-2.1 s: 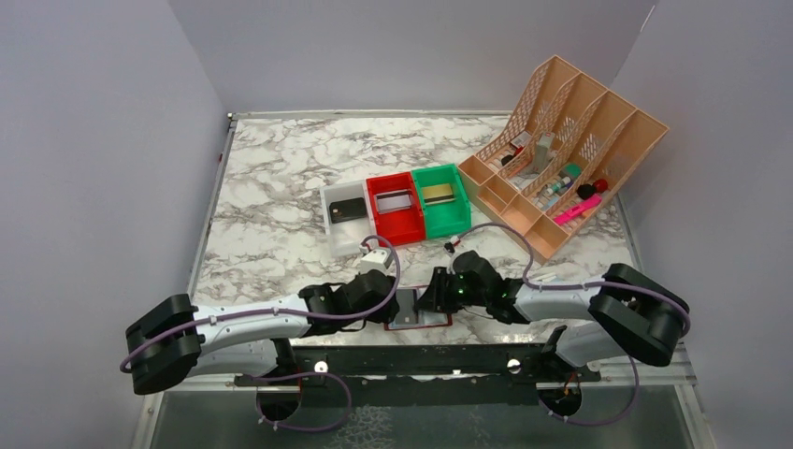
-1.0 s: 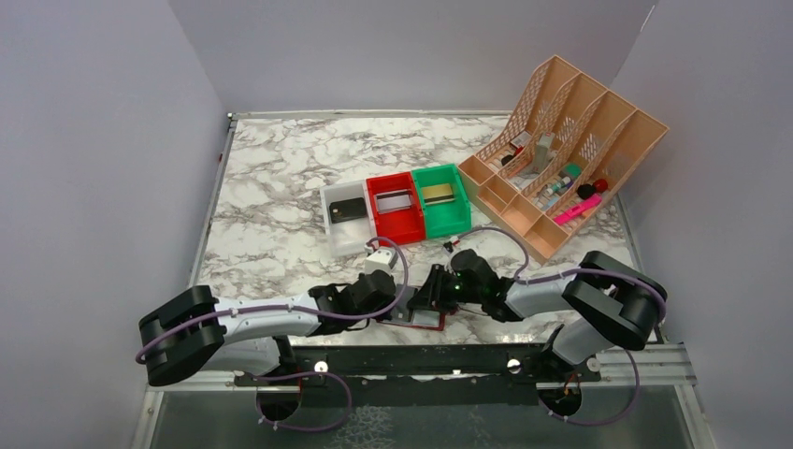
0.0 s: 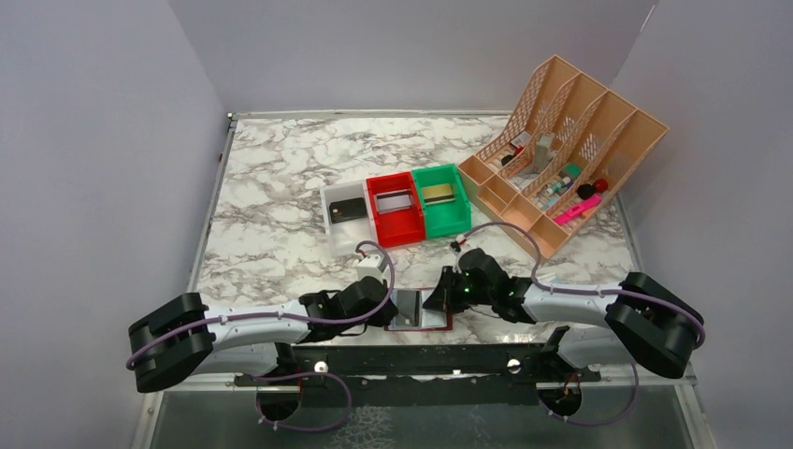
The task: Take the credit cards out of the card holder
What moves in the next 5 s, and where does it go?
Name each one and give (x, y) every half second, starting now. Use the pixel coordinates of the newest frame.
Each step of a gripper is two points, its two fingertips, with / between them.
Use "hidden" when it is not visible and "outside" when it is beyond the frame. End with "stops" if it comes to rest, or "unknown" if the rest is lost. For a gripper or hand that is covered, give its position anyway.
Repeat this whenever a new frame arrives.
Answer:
robot's left gripper: (397, 311)/(397, 311) (395, 312)/(395, 312) (396, 313)/(396, 313) (396, 313)/(396, 313) (393, 314)/(393, 314) (387, 314)/(392, 315) (396, 289)/(420, 294) (394, 303)/(410, 305) (397, 306)/(405, 306) (401, 294)/(417, 297) (398, 301)/(411, 304)

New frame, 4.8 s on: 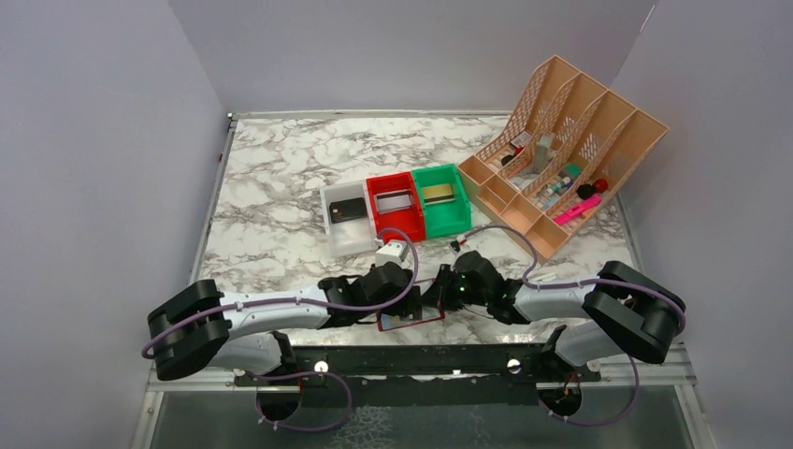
black credit card: (411, 304) (413, 303) (415, 302) (416, 301) (418, 300) (424, 296) (431, 275) (419, 236) (383, 209) (351, 202) (345, 209)
robot's left gripper: (399, 297)/(414, 301) (402, 303)/(409, 304) (405, 304)/(410, 305) (405, 304)/(410, 305) (405, 304)/(410, 305) (396, 302)/(406, 305) (359, 270)/(390, 271) (321, 254)/(357, 247) (289, 229)/(325, 216) (257, 235)/(291, 217) (256, 234)/(290, 216)
robot's right gripper: (420, 300)/(420, 300) (420, 301)/(423, 301) (417, 299)/(420, 301) (419, 300)/(421, 301) (421, 299)/(421, 299) (428, 294)/(428, 294) (437, 275)/(437, 275) (429, 237)/(429, 237) (387, 211)/(387, 211) (353, 198)/(353, 198) (349, 204)/(349, 204)

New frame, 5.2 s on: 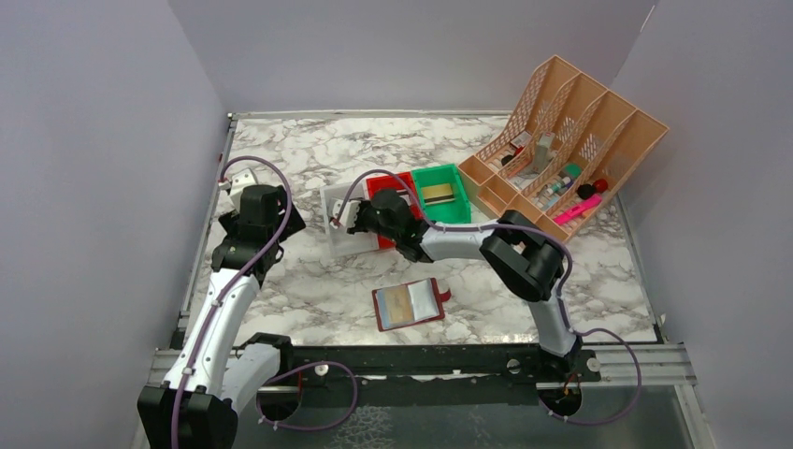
robot's right gripper: (349, 202)/(349, 202) (345, 203)/(345, 202) (344, 201)/(344, 198) (344, 203)/(344, 197) (343, 201)/(344, 199) (338, 224)/(338, 224) (342, 230)/(342, 230) (343, 224)/(343, 224) (347, 220)/(347, 220) (353, 215)/(353, 215) (353, 221)/(356, 219)

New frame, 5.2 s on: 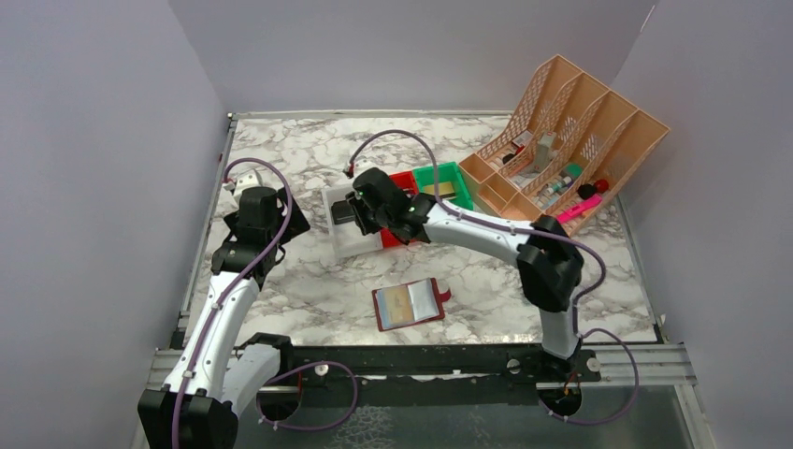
robot's left gripper: (264, 233)/(298, 216) (302, 248)/(331, 234) (311, 256)/(340, 243) (311, 255)/(340, 241) (312, 254)/(341, 240) (321, 257)/(349, 245) (324, 257)/(353, 246) (326, 258)/(355, 247) (330, 259)/(359, 250) stops
robot's right gripper: (357, 221)/(365, 216) (397, 282)/(410, 276) (395, 307)/(409, 301) (391, 307)/(405, 300) (393, 302)/(396, 301) (391, 304)/(401, 299) (391, 304)/(405, 298) (390, 302)/(397, 299) stops

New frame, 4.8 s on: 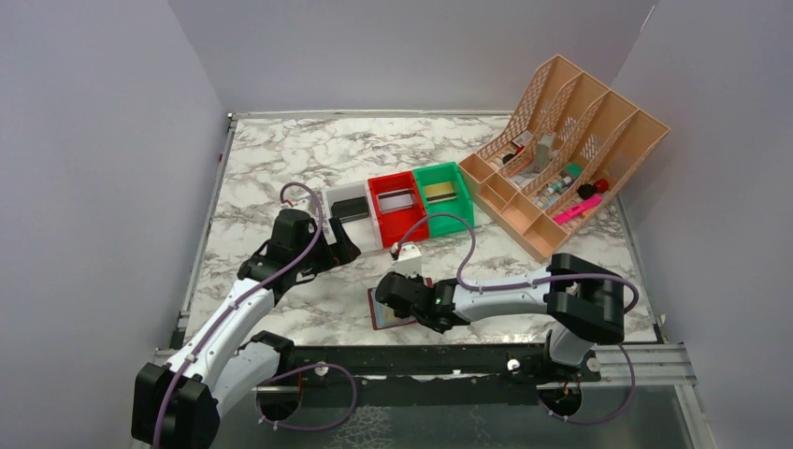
robot's left gripper: (330, 260)/(360, 251) (341, 264)/(370, 257) (361, 279)/(389, 278) (351, 272)/(380, 269) (345, 269)/(376, 266) (344, 270)/(375, 267) (338, 271)/(369, 266) (327, 270)/(359, 262) (326, 271)/(359, 263) (326, 277)/(359, 268) (329, 278)/(362, 268)
robot's right gripper: (393, 301)/(397, 300) (396, 299)/(396, 299) (397, 291)/(397, 291) (387, 300)/(400, 296) (389, 298)/(392, 297) (391, 296)/(391, 296) (381, 299)/(394, 293) (368, 313)/(389, 302) (374, 308)/(378, 306) stops

